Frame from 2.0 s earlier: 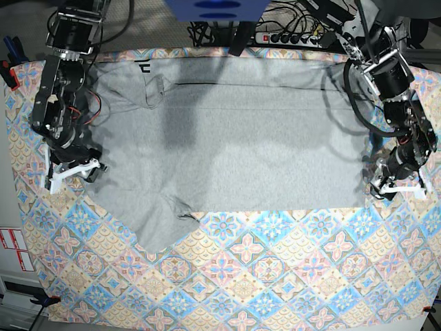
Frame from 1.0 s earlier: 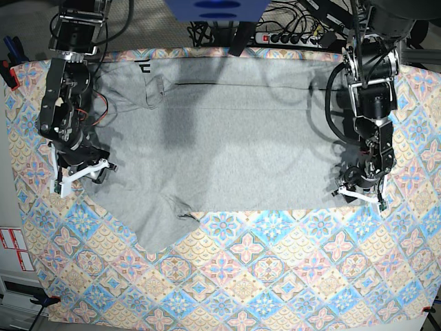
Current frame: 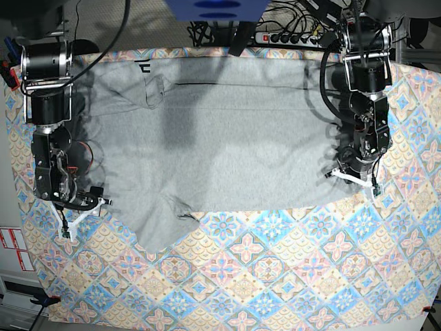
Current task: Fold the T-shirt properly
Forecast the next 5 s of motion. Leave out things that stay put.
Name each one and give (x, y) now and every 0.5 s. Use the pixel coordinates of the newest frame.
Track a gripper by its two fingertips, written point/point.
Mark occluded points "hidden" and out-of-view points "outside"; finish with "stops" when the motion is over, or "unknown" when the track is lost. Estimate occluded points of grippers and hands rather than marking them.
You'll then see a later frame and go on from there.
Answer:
grey T-shirt: (220, 139) (220, 139) (220, 139) (221, 139) (221, 139) (220, 139) (220, 136) (218, 132) (216, 122) (214, 114) (212, 108)
robot's left gripper: (344, 177)/(344, 178) (344, 173)/(344, 174) (344, 173)/(344, 174) (349, 172)/(348, 173) (349, 172)/(349, 173) (349, 171)/(349, 171) (355, 166)/(354, 166) (356, 161)/(355, 161) (355, 146)/(354, 146) (360, 135)/(359, 135) (367, 124)/(366, 125)
robot's right gripper: (100, 199)/(83, 196) (104, 186)/(86, 191) (95, 190)/(78, 196) (107, 184)/(91, 190) (114, 181)/(113, 182) (103, 187)/(102, 187) (105, 179)/(104, 179) (91, 182)/(90, 182) (74, 165)/(73, 165) (77, 151)/(76, 152) (69, 144)/(68, 144)

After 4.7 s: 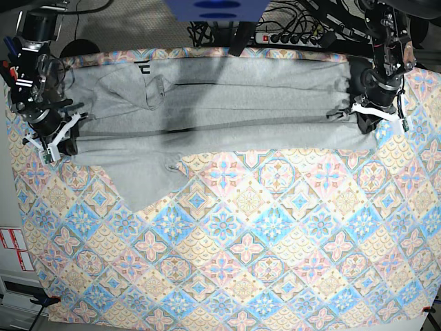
grey T-shirt: (214, 112) (212, 105) stops
robot's left gripper: (360, 130)/(359, 131) (367, 116)/(367, 117) (366, 103)/(365, 103) (366, 103)/(365, 103) (367, 103)/(366, 103) (367, 103)/(366, 104) (367, 103)/(365, 104) (368, 100)/(356, 105) (369, 99)/(352, 109) (369, 103)/(351, 112) (369, 103)/(351, 112)
robot's right gripper: (74, 146)/(73, 147) (69, 142)/(68, 142) (71, 139)/(70, 139) (70, 131)/(69, 131) (72, 136)/(61, 139) (114, 172)/(103, 178) (122, 170)/(110, 177) (122, 173)/(109, 179) (132, 167)/(120, 173) (130, 166)/(117, 171) (141, 166)/(135, 169)

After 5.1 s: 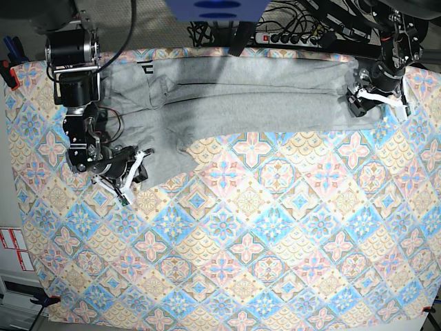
grey T-shirt: (212, 103) (212, 102) (215, 99) (217, 98) (217, 97) (217, 97) (217, 97) (217, 97) (217, 97) (232, 98) (221, 98)
robot's left gripper: (369, 103)/(351, 112) (369, 103)/(351, 113) (369, 103)/(351, 113) (369, 103)/(351, 113) (369, 104)/(351, 113) (374, 106)/(357, 116) (388, 103)/(371, 114) (375, 99)/(357, 108) (358, 102)/(354, 104) (373, 108)/(371, 109) (337, 114)/(334, 114)
robot's right gripper: (142, 167)/(140, 168) (131, 165)/(130, 166) (117, 128)/(116, 129) (116, 95)/(115, 95) (111, 84)/(103, 88) (124, 108)/(114, 114) (155, 99)/(146, 105) (159, 101)/(150, 107) (159, 106)/(150, 112) stops

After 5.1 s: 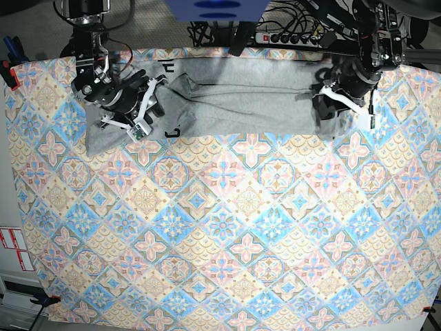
grey T-shirt: (217, 99) (210, 99) (204, 99) (201, 99) (199, 99) (198, 99) (198, 99) (198, 99) (198, 99) (198, 99) (191, 100)
robot's left gripper: (321, 113)/(318, 114) (277, 112)/(274, 112) (265, 111)/(262, 110) (254, 113)/(245, 111) (283, 121)/(273, 119) (314, 117)/(304, 116) stops
robot's right gripper: (157, 108)/(148, 114) (127, 116)/(117, 121) (128, 123)/(117, 128) (127, 124)/(117, 129) (124, 124)/(114, 129) (92, 115)/(80, 117) (99, 120)/(84, 122) (103, 124)/(89, 127) (106, 119)/(93, 120) (113, 111)/(99, 112) (102, 111)/(84, 111)

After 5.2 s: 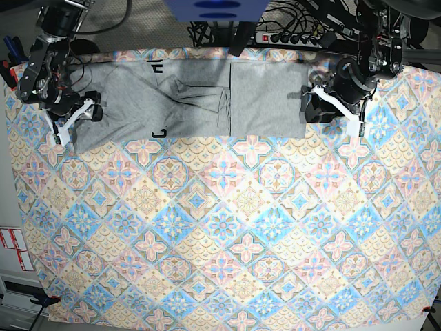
robot's right gripper: (100, 109)/(82, 109) (99, 111)/(80, 112) (95, 109)/(77, 108) (98, 107)/(81, 105) (102, 110)/(87, 107) (93, 109)/(78, 107) (86, 110)/(70, 106) (80, 109)/(64, 106) (98, 106)/(82, 104) (112, 106)/(96, 107) (106, 106)/(102, 106)

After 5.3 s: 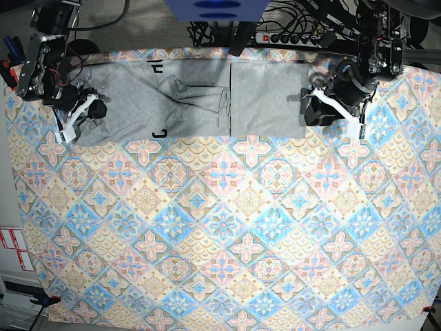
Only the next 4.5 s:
grey T-shirt: (188, 101) (201, 105) (227, 108) (244, 107) (248, 104) stops
robot's left gripper: (313, 121)/(303, 120) (313, 122)/(304, 121) (324, 124)/(314, 125) (342, 123)/(333, 124) (343, 122)/(334, 123) (343, 122)/(334, 123) (342, 122)/(333, 123) (339, 121)/(329, 123) (339, 120)/(329, 122) (307, 108)/(297, 107)
robot's right gripper: (105, 106)/(103, 106) (122, 126)/(120, 126) (187, 119)/(185, 121) (240, 126)/(239, 128) (273, 112)/(273, 114) (263, 99)/(261, 107) (234, 134)/(230, 143) (222, 112)/(218, 119) (261, 88)/(261, 97) (220, 118)/(217, 126)

